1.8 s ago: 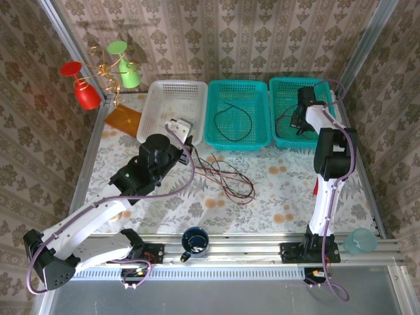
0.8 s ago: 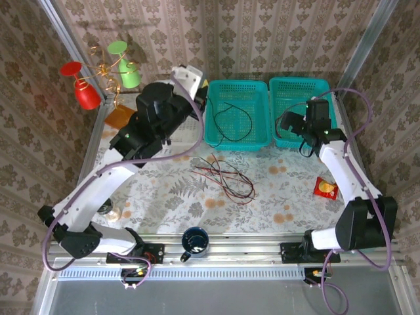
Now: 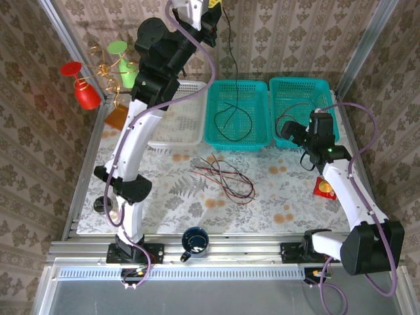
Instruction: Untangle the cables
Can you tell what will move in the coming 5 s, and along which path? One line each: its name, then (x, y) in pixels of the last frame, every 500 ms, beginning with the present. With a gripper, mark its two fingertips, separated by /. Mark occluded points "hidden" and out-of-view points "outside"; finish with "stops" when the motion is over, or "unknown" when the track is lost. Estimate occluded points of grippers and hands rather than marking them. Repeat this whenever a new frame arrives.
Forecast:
black cable: (232, 71) (235, 106) (237, 122) stops
black cable: (231, 182) (231, 182) (231, 182) (231, 182) (231, 182) (231, 182) (231, 182) (232, 182) (232, 182) (239, 174) (245, 165)
red cable: (227, 180) (227, 180) (227, 180) (227, 180) (227, 180) (227, 180) (227, 180) (228, 180) (229, 180) (237, 172) (244, 165)
red cable: (231, 183) (231, 183) (231, 183) (231, 183) (231, 183) (231, 183) (231, 183) (231, 183) (231, 183) (234, 187) (237, 190)
robot's left gripper: outside (227, 54)/(227, 54) (235, 118)/(235, 118) (233, 120)/(242, 125) (230, 104)/(244, 110) (203, 130)/(218, 137) (191, 160)/(206, 165) (192, 160)/(207, 164) (194, 161)/(209, 164) (196, 159)/(211, 162) (200, 159)/(215, 163)
robot's right gripper: (288, 127)/(310, 137) (289, 126)/(311, 136) (289, 127)/(311, 136) (289, 127)/(311, 136) (289, 131)/(311, 141) (269, 165)/(290, 171) (254, 183)/(264, 185) (252, 184)/(257, 185) (250, 184)/(253, 184) (251, 176)/(252, 176) (258, 163)/(259, 163)

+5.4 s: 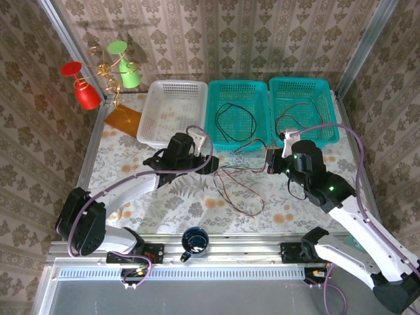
black cable: (250, 157) (256, 167) (262, 176) (268, 185) stops
red cable: (250, 158) (256, 167) (262, 176) (268, 185) (269, 186) (270, 186) stops
robot's right gripper: (268, 150)/(269, 150) (275, 137)/(276, 137) (275, 172)/(287, 174) (275, 181)/(285, 184) (266, 196)/(273, 196) (262, 194)/(269, 194) (265, 194)/(267, 194) (259, 185)/(260, 185) (252, 181)/(257, 179) (247, 176)/(253, 174) (249, 181)/(256, 179)

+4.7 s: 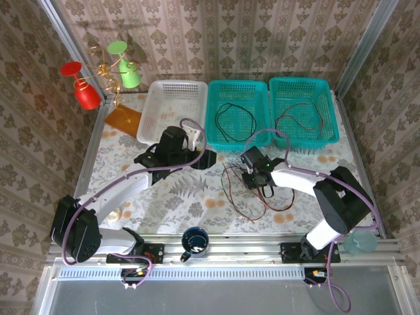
black cable: (266, 188) (266, 188) (265, 186) (264, 186) (265, 187) (265, 174) (265, 168) (265, 167) (258, 157) (231, 133) (197, 126)
red cable: (269, 190) (269, 190) (268, 188) (266, 187) (272, 179) (277, 152) (281, 135) (280, 130) (287, 129) (291, 123) (303, 127)
robot's left gripper: (202, 152)/(215, 156) (202, 152)/(215, 156) (201, 152)/(215, 157) (201, 152)/(214, 157) (204, 144)/(218, 148) (215, 148)/(228, 155) (234, 145)/(240, 163) (260, 164)/(260, 182) (260, 158)/(260, 158) (209, 127)/(209, 128) (153, 131)/(153, 131)
robot's right gripper: (248, 181)/(254, 179) (250, 182)/(256, 180) (252, 182)/(252, 182) (253, 176)/(253, 176) (264, 165)/(265, 165) (280, 137)/(281, 137) (284, 120)/(284, 120) (282, 115)/(283, 115) (297, 111)/(298, 111) (334, 110)/(335, 110) (356, 119)/(357, 119)

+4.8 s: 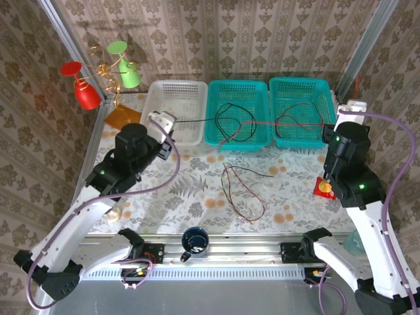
black cable: (209, 124) (179, 128) (149, 133) (171, 120) (207, 102) (226, 93) (223, 97) (222, 102) (222, 105) (230, 113) (238, 109)
red cable: (294, 121) (316, 137) (338, 153) (344, 129) (346, 94) (341, 75) (322, 80) (301, 110) (297, 121) stops
robot's left gripper: (169, 126)/(169, 127) (139, 136)/(140, 136) (132, 141)/(133, 141) (165, 134)/(166, 134) (196, 102)/(196, 102) (208, 83)/(208, 84) (203, 85)/(203, 85) (202, 93)/(202, 93) (205, 98)/(205, 98) (216, 106)/(216, 106) (226, 98)/(226, 98)
robot's right gripper: (349, 115)/(350, 115) (369, 125)/(370, 125) (378, 133)/(379, 133) (384, 96)/(385, 97) (389, 62)/(390, 62) (371, 20)/(372, 20) (349, 20)/(350, 21) (309, 90)/(310, 90) (305, 117)/(306, 117) (302, 116)/(312, 119) (304, 104)/(322, 112)

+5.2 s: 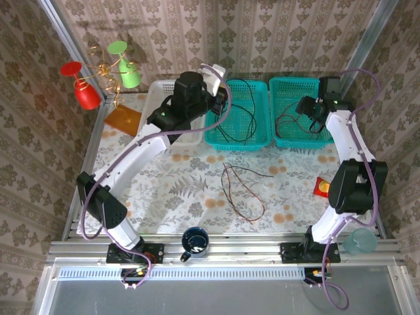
black cable: (241, 105) (237, 96) (239, 108) (240, 118) stops
robot's left gripper: (226, 88)/(227, 88) (227, 82)/(227, 82) (234, 116)/(234, 116) (227, 118)/(227, 118) (226, 116)/(237, 119) (224, 105)/(237, 111) (211, 151)/(223, 158) (209, 164)/(220, 170) (205, 166)/(217, 173) (205, 165)/(217, 172) (205, 163)/(216, 170)
robot's right gripper: (303, 108)/(320, 116) (303, 111)/(321, 120) (300, 117)/(318, 126) (295, 120)/(313, 129) (293, 121)/(312, 129) (284, 149)/(302, 157) (271, 184)/(286, 189) (269, 184)/(281, 193) (270, 181)/(278, 192) (271, 184)/(276, 193) (276, 191)/(276, 191)

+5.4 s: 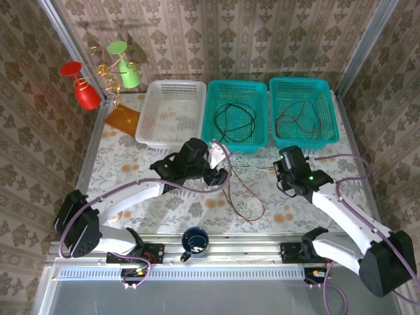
robot's left gripper: (221, 160)/(229, 172) (250, 158)/(253, 172) (260, 157)/(261, 167) (261, 155)/(263, 165) (258, 149)/(261, 162) (252, 153)/(255, 162) (253, 156)/(255, 164) (253, 154)/(253, 154) (249, 146)/(249, 147) stops
robot's right gripper: (279, 169)/(279, 169) (274, 164)/(274, 165) (269, 158)/(269, 158) (266, 154)/(266, 155) (265, 154)/(265, 154) (265, 152)/(265, 153) (263, 151)/(263, 152) (265, 136)/(270, 149) (264, 143)/(268, 151) (251, 140)/(255, 145) (253, 142)/(254, 143)

